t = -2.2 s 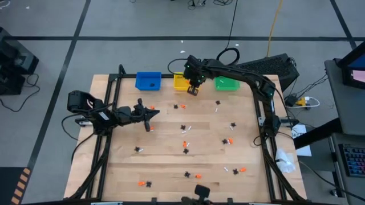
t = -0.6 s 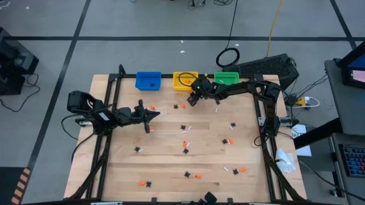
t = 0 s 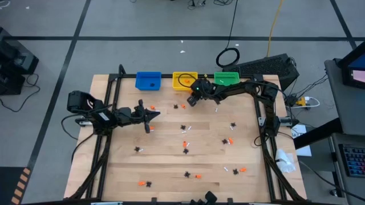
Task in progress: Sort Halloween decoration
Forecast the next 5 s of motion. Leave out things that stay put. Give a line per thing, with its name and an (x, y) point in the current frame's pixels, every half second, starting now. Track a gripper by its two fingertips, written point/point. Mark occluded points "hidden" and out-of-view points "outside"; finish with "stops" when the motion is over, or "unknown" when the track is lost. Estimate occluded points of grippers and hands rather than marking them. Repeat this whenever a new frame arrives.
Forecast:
orange toy pumpkin: (192, 92) (192, 94) (190, 99) (190, 100) (191, 100) hidden hidden hidden hidden (186, 81) (186, 81)
robot's left gripper: (160, 113)/(160, 113) (160, 113)/(160, 113) (160, 114)/(160, 114) (160, 114)/(160, 114) (160, 114)/(160, 114) (161, 114)/(161, 114) (160, 114)/(160, 114) (160, 113)/(160, 113) (161, 114)/(161, 114) (167, 123)/(167, 123) (154, 128)/(154, 128)
robot's right gripper: (191, 93)/(193, 91) (194, 98)/(194, 98) (191, 102)/(192, 100) (188, 101)/(189, 96) (191, 101)/(191, 100) (186, 79)/(186, 79) (185, 78)/(185, 77) (183, 76)/(185, 73) (191, 83)/(191, 83) (205, 97)/(205, 97) (204, 99)/(204, 99)

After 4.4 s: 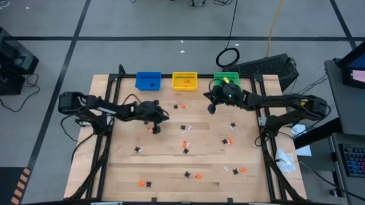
robot's left gripper: (169, 119)/(169, 119) (157, 129)/(157, 129) (151, 130)/(151, 130) (151, 128)/(151, 132) (146, 120)/(146, 124) (146, 122)/(146, 125) (149, 121)/(149, 121) (150, 104)/(150, 104) (149, 83)/(149, 83) (150, 83)/(150, 83) (148, 76)/(150, 79)

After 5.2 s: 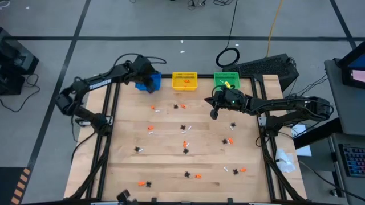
robot's left gripper: (151, 79)/(153, 81) (159, 104)/(159, 104) (154, 125)/(154, 125) (153, 132)/(153, 134) (152, 130)/(153, 134) (152, 133)/(152, 134) (160, 131)/(161, 131) (178, 122)/(178, 122) (193, 103)/(193, 103) (209, 97)/(209, 98) (219, 89)/(219, 89)
robot's right gripper: (204, 99)/(204, 99) (204, 99)/(204, 99) (202, 94)/(202, 94) (201, 93)/(201, 93) (201, 94)/(201, 94) (201, 94)/(201, 94) (202, 93)/(202, 93) (204, 91)/(204, 91) (215, 83)/(215, 83) stops

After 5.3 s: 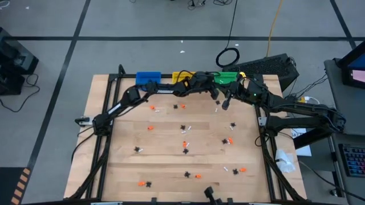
robot's left gripper: (220, 84)/(220, 84) (219, 82)/(220, 82) (218, 81)/(219, 81) (220, 81)/(221, 82) (218, 92)/(218, 92) (209, 97)/(209, 97) (188, 105)/(188, 105) (176, 114)/(176, 114) (172, 121)/(172, 121) stops
robot's right gripper: (216, 85)/(216, 85) (216, 85)/(216, 85) (216, 84)/(216, 84) (216, 85)/(216, 85) (216, 85)/(216, 85) (215, 86)/(215, 86) (209, 93)/(209, 93) (219, 124)/(220, 121) (224, 138)/(225, 133) (225, 143)/(225, 138) (226, 142)/(226, 139)

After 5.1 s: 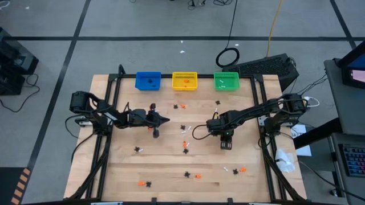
black toy spider: hidden hidden (190, 124) (169, 102) (153, 85) (150, 82) stops
robot's left gripper: (170, 120)/(170, 120) (163, 119)/(163, 119) (161, 119)/(161, 119) (160, 119)/(160, 119) (159, 122)/(159, 122) stops
robot's right gripper: (226, 142)/(227, 140) (220, 138)/(220, 138) (189, 123)/(189, 123) (167, 96)/(167, 96) (153, 81)/(153, 81) (151, 81)/(151, 81) (153, 80)/(154, 79) (153, 77)/(156, 74) (156, 75)/(157, 74) (155, 79)/(156, 78) (151, 79)/(151, 79)

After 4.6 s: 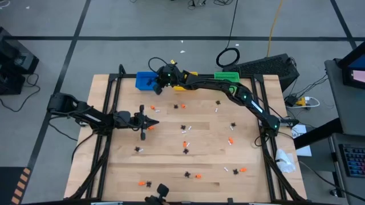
robot's left gripper: (159, 123)/(159, 123) (159, 123)/(159, 123) (159, 123)/(159, 123) (161, 122)/(161, 122) (160, 122)/(160, 122) (158, 123)/(158, 123) (154, 122)/(154, 122) (153, 122)/(153, 122) (156, 122)/(156, 122) (166, 123)/(166, 124) (175, 124)/(176, 128)
robot's right gripper: (154, 80)/(155, 78) (151, 80)/(151, 80) (167, 87)/(167, 87) (191, 97)/(191, 97) (197, 100)/(197, 100) (197, 100)/(197, 100) (197, 100)/(197, 100) (198, 101)/(198, 101) (198, 100)/(198, 100) (198, 93)/(198, 93) (198, 92)/(198, 92)

